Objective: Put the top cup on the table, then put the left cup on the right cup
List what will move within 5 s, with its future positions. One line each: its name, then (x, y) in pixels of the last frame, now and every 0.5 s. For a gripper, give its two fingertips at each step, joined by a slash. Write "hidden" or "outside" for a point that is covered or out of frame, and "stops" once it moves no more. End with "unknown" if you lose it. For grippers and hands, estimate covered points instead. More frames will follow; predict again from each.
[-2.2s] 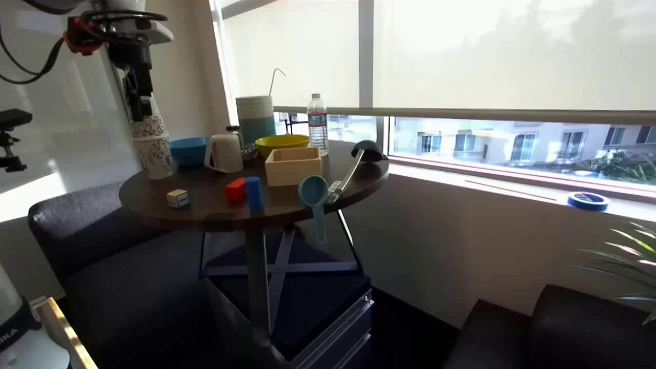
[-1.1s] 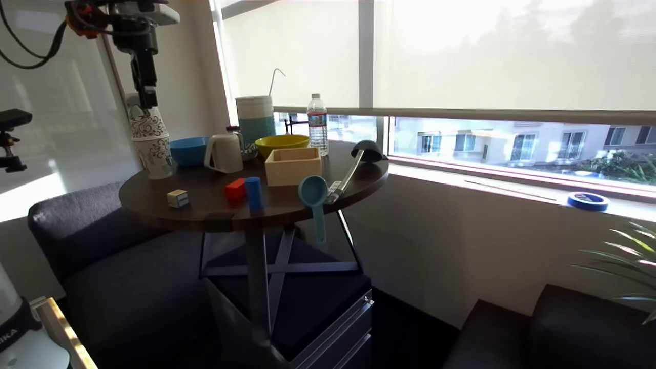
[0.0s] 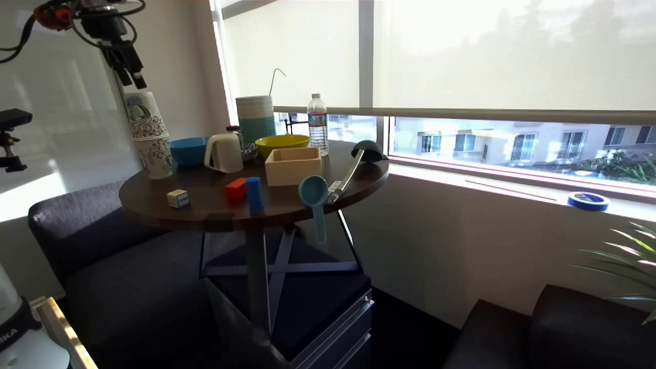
upside-down patterned paper cup: (146, 116) (146, 115) (151, 109) (158, 104) (160, 129) (162, 147) (166, 155) (171, 163) stops
gripper: (143, 88)/(130, 85) (150, 103)/(138, 101) (154, 99)/(145, 98) (163, 88)/(156, 89) (164, 123)/(157, 123) (164, 131)/(157, 131) (176, 143)/(168, 141) (177, 143)/(165, 140) (166, 123)/(154, 119) (137, 124)/(134, 120) (143, 140)/(143, 135)

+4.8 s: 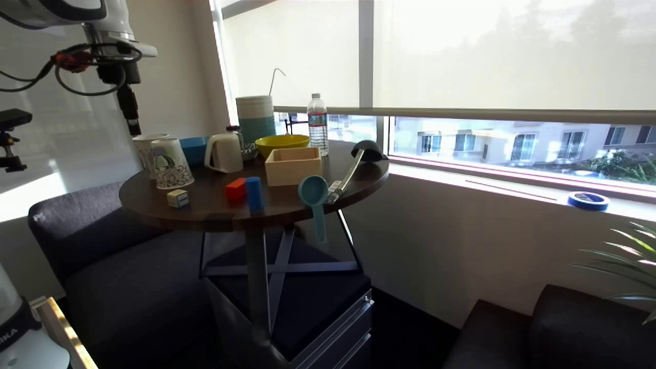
upright patterned paper cup: (155, 156) (155, 156) (156, 155) (156, 132) (153, 109) (156, 111) stops
gripper: (137, 134)/(136, 129) (150, 147)/(150, 143) (155, 140)/(155, 139) (152, 116)/(152, 116) (144, 87)/(144, 87) (148, 93)/(148, 93) (149, 97)/(149, 97) (149, 96)/(149, 95) (149, 91)/(149, 90) (150, 93)/(151, 93) (151, 96)/(152, 96)

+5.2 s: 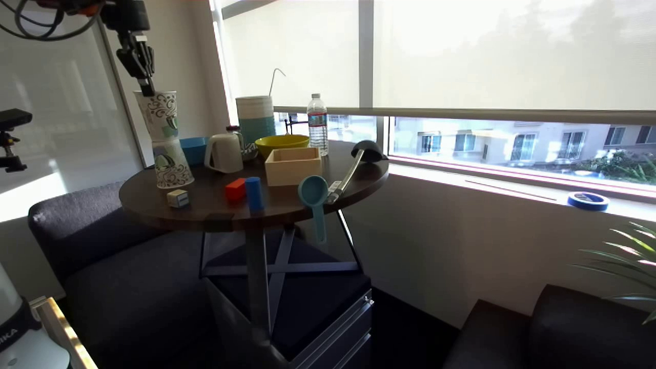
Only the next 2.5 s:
gripper: (151, 96)/(152, 96) (152, 95)/(152, 95) (152, 95)/(152, 95) (149, 94)/(154, 91) (145, 66)/(144, 65) (145, 59)/(131, 60)

